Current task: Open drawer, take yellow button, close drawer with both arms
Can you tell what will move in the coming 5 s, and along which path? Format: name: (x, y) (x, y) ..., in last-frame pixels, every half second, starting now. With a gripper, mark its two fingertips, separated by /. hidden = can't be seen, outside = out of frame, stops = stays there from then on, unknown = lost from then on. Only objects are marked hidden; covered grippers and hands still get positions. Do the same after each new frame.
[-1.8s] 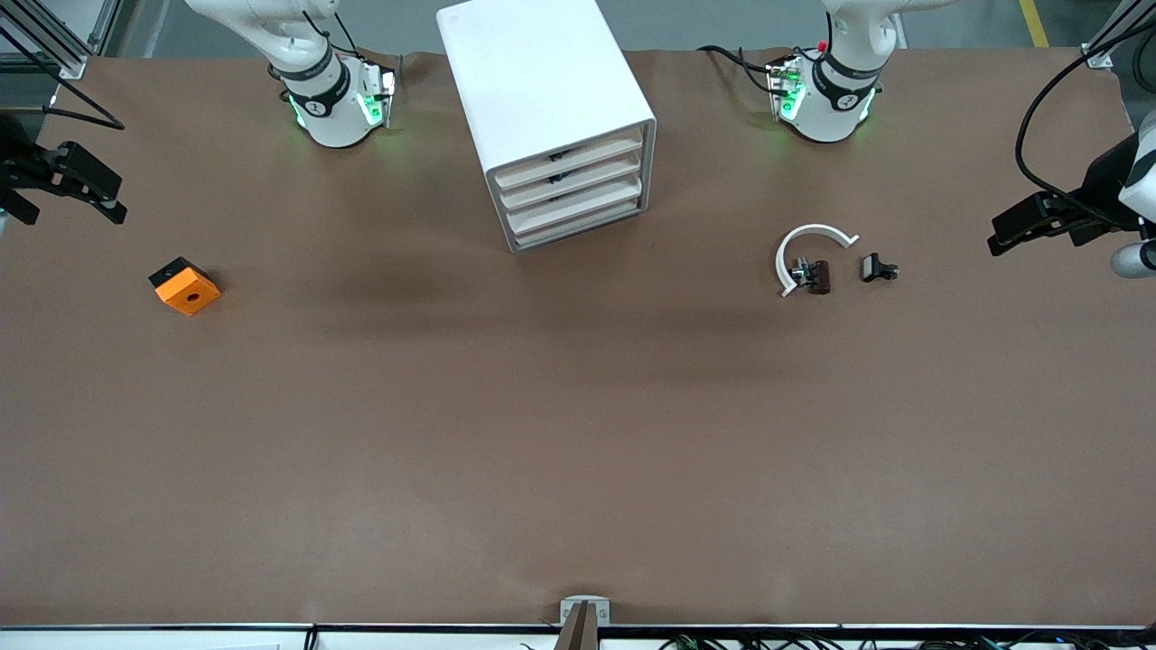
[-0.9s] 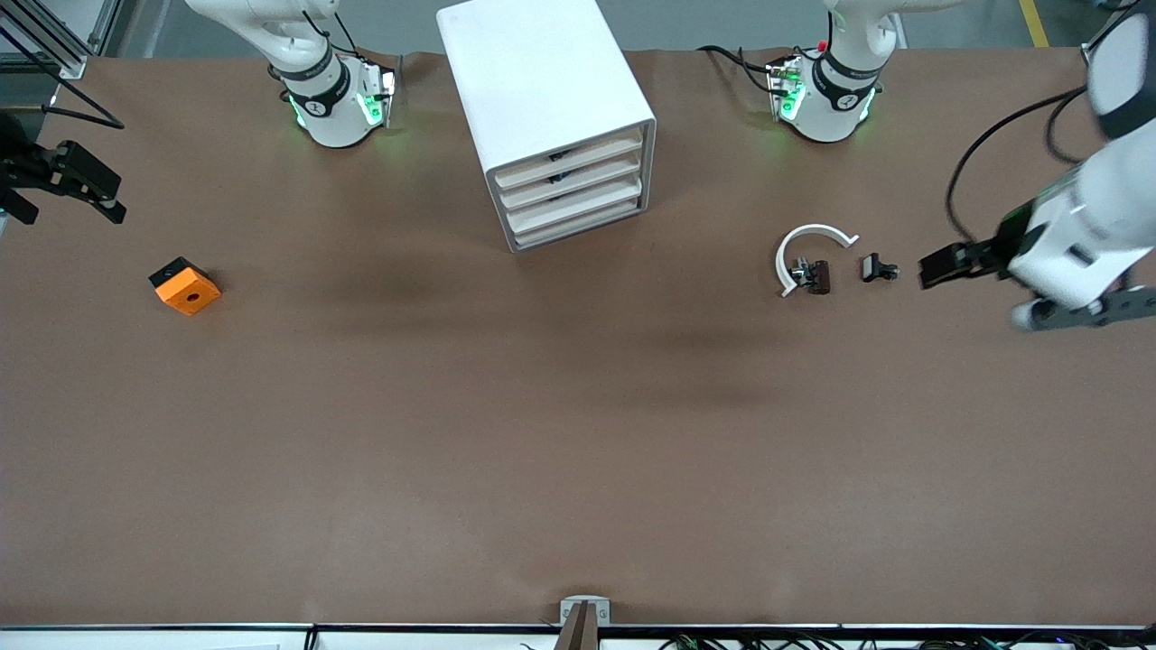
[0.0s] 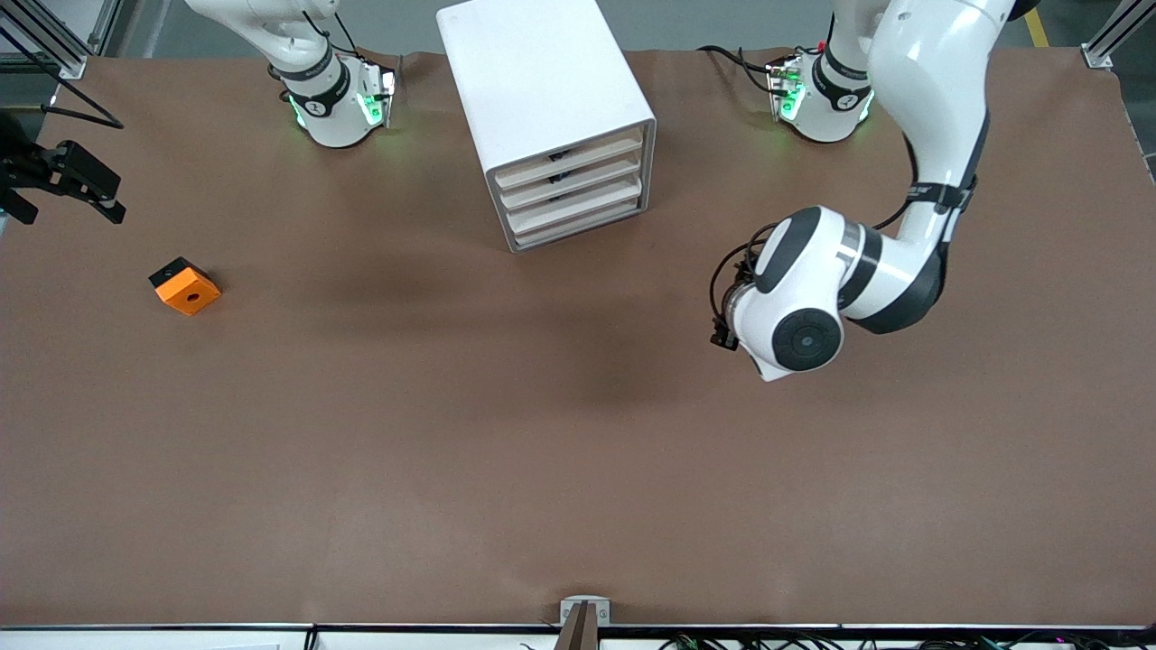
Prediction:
white cabinet drawer: (551, 103) (551, 103) (551, 103) (551, 103) (551, 103) (551, 103) (551, 103) (561, 127) (573, 156) (583, 177) (583, 182)
yellow push button with dark body: hidden hidden hidden hidden hidden hidden hidden hidden (591, 185) (600, 207) (596, 211)
robot's left gripper: (721, 314)/(741, 264) (667, 288)/(675, 236) (641, 269)/(641, 222) (658, 252)/(657, 206) (626, 232)/(628, 188) (592, 198)/(595, 155) (575, 172)/(577, 143) (580, 165)/(580, 158) (603, 206)/(603, 199) (614, 225)/(614, 219) (643, 275)/(645, 240)

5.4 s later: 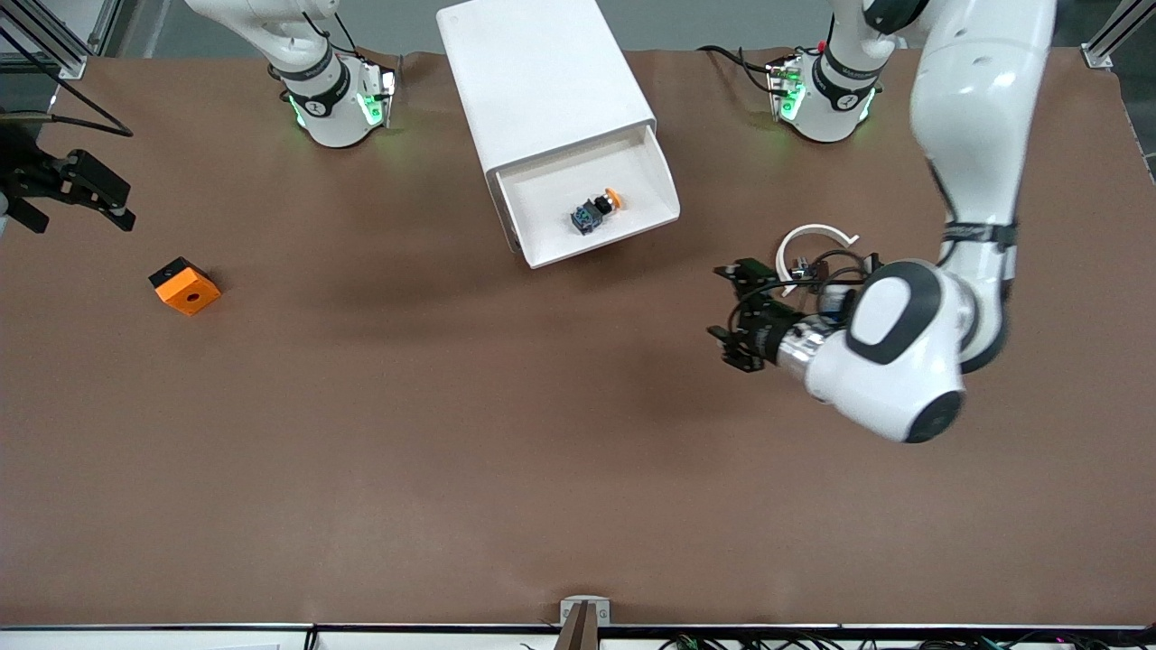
robot's left gripper: (716, 323)/(722, 268) (850, 336)/(881, 277) (914, 294)/(978, 259) (973, 260)/(1046, 247) (972, 235)/(1045, 227) (969, 235)/(1041, 228) (962, 234)/(1035, 230) (947, 233)/(1020, 231) stops
robot's right gripper: (48, 226)/(128, 225) (79, 248)/(155, 243) (198, 217)/(262, 234) (317, 184)/(372, 215) (420, 182)/(463, 223) (497, 189)/(533, 234) (534, 196)/(571, 238) (553, 198)/(591, 237) (572, 190)/(611, 225) stops

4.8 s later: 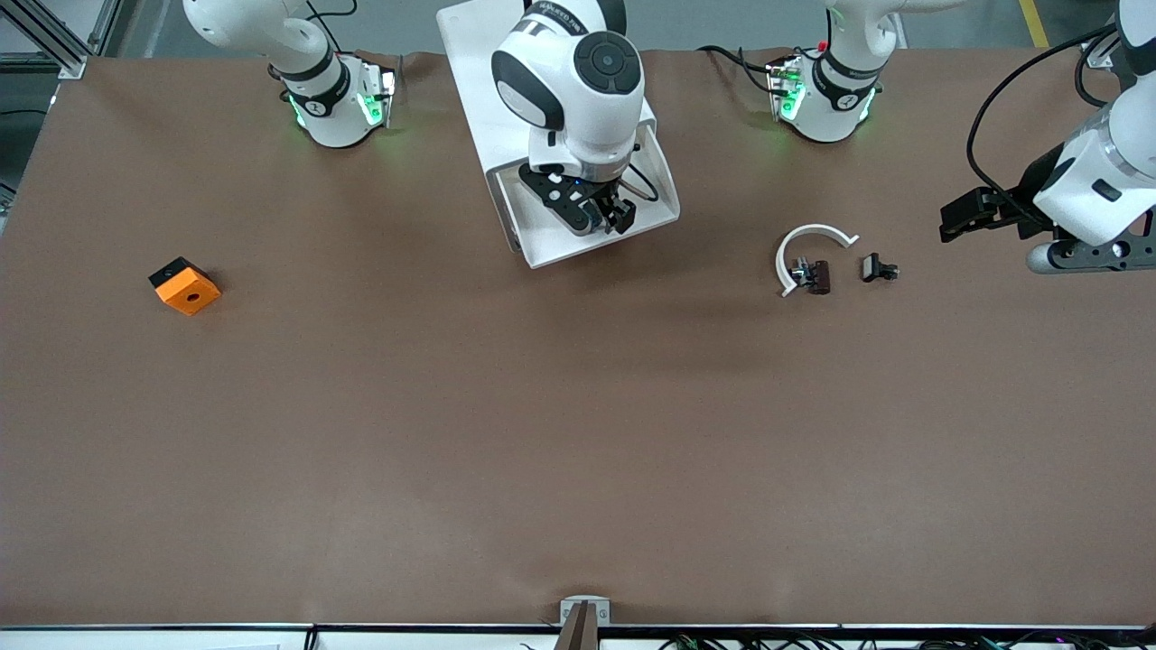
white cabinet drawer: (583, 182) (583, 182) (583, 182) (583, 182) (583, 182) (583, 182) (582, 181) (570, 160) (555, 119) (551, 105) (551, 103)
yellow push button with dark body: (596, 211) (596, 211) (569, 216) (441, 255) (306, 296) (187, 335) (187, 357) (211, 370) (213, 372) (218, 373) (224, 374)
robot's left gripper: (946, 233)/(1019, 229) (945, 231)/(1018, 226) (940, 236)/(1012, 232) (845, 281)/(911, 278) (708, 289)/(765, 269) (621, 290)/(672, 268) (589, 264)/(639, 246) (566, 234)/(615, 217) (544, 198)/(593, 182) (536, 183)/(584, 167) (571, 245)/(618, 221)
robot's right gripper: (571, 192)/(608, 226) (581, 204)/(597, 220) (553, 204)/(570, 221) (334, 215)/(361, 229) (191, 278)/(221, 281) (174, 333)/(202, 329) (173, 357)/(198, 353) (198, 375)/(221, 370) (198, 376)/(219, 371) (206, 375)/(227, 371) (211, 380)/(232, 376)

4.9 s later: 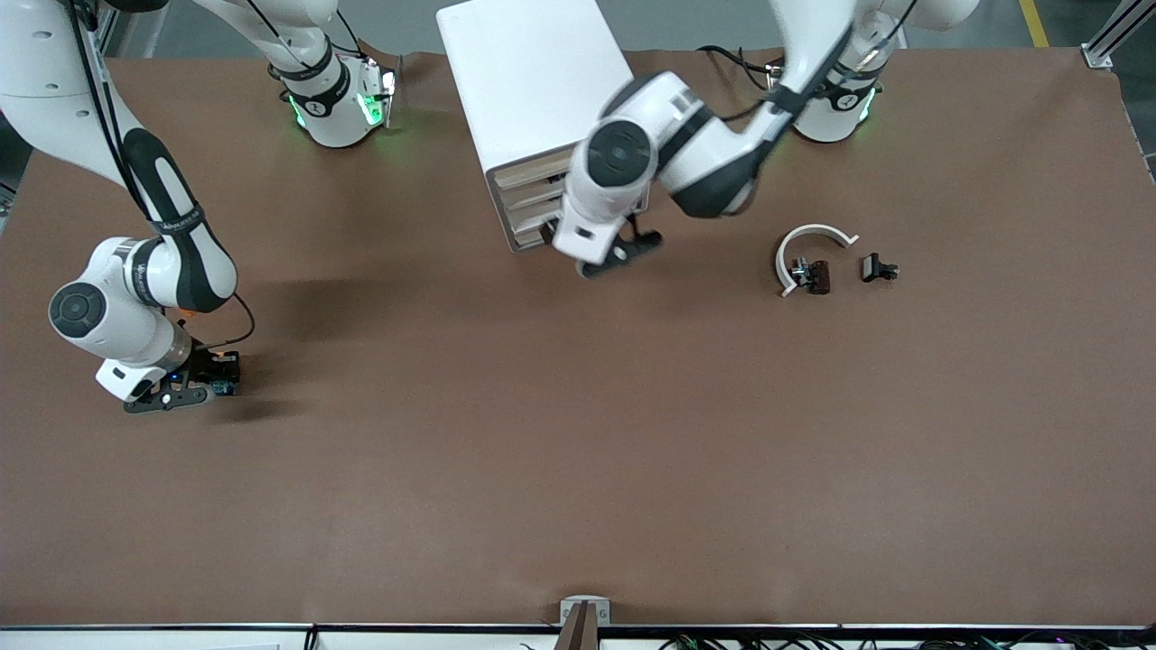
robot's left gripper: (559, 230)/(606, 208) (715, 335)/(763, 299) (812, 362)/(860, 326) (915, 351)/(973, 325) (991, 285)/(1065, 272) (990, 238)/(1068, 227) (993, 226)/(1071, 215) (987, 218)/(1065, 207) (983, 214)/(1061, 204) (982, 212)/(1061, 202) (986, 206)/(1066, 196)
robot's right gripper: (211, 379)/(232, 376) (192, 382)/(233, 376) (154, 378)/(210, 372) (142, 394)/(209, 388) (138, 392)/(211, 384) (97, 380)/(177, 372) (96, 353)/(176, 345) (114, 345)/(193, 335) (115, 331)/(192, 321) (98, 300)/(176, 291) (68, 265)/(149, 258)

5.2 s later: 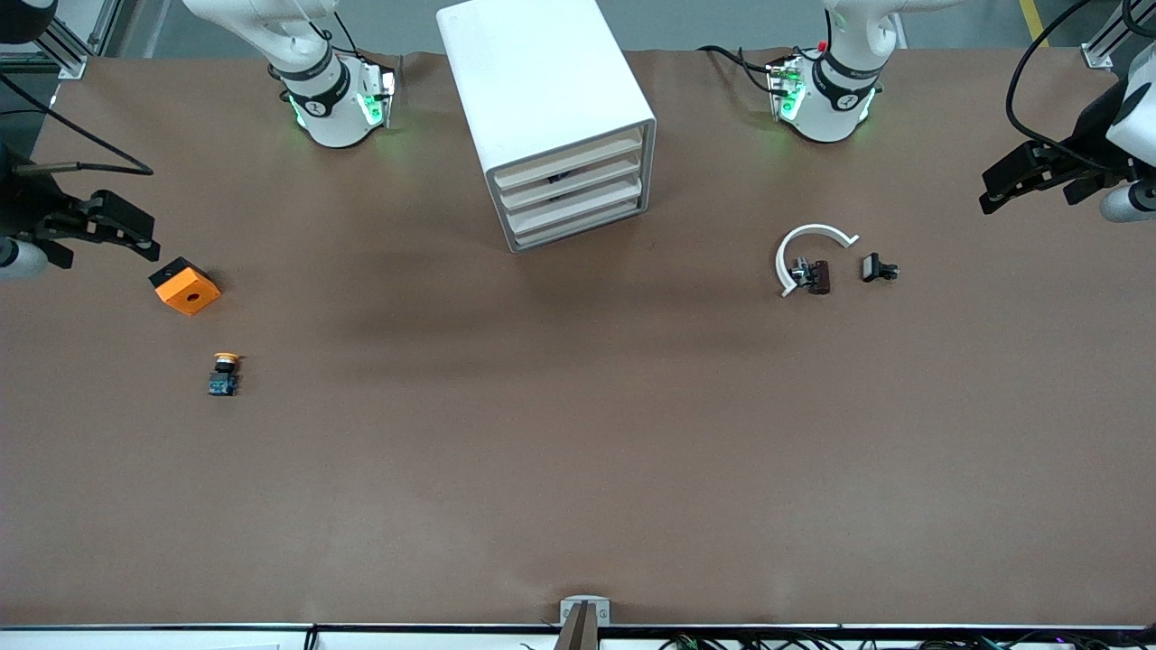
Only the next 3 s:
robot's right gripper: (74, 259)/(154, 252) (61, 220)/(141, 214) (63, 202)/(143, 196) (75, 202)/(154, 194) (90, 206)/(169, 195) stops

